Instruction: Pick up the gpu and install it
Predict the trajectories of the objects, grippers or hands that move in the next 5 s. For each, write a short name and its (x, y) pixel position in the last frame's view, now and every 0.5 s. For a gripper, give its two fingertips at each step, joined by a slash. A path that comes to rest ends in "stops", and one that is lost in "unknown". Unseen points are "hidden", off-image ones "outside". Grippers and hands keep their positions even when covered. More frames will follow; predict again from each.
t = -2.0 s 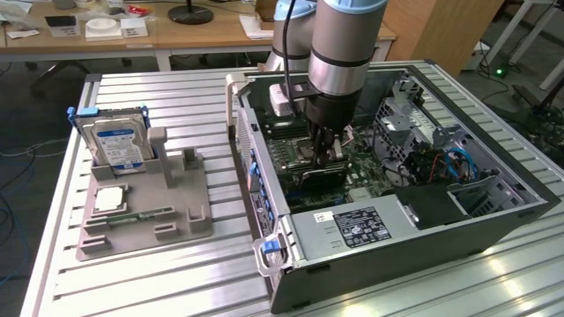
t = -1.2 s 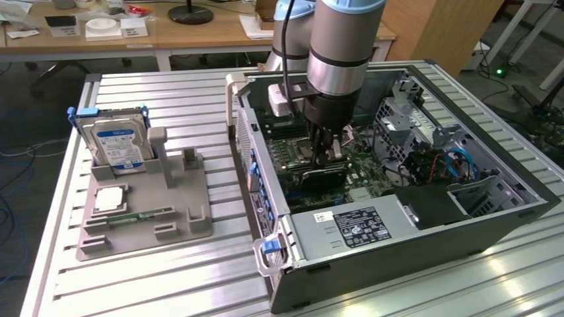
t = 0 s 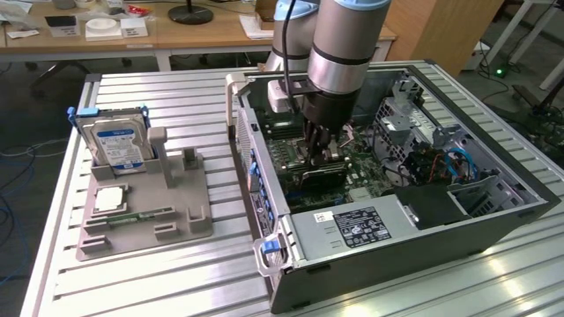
gripper: (310, 169)/(310, 170) (311, 166)/(311, 166) (307, 165)/(307, 165) (298, 166)/(298, 166) (296, 162)/(296, 162) (288, 163)/(288, 163) (280, 164)/(280, 164) (275, 165)/(275, 165) (273, 165)/(273, 165) (274, 168)/(274, 168) (280, 167)/(280, 167)

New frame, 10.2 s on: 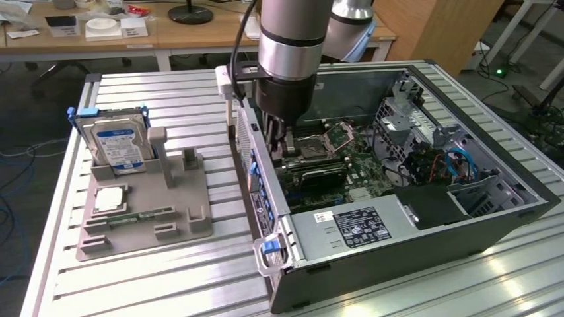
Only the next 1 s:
gripper: (273, 167)/(273, 167) (281, 168)/(281, 168) (288, 168)/(288, 168)

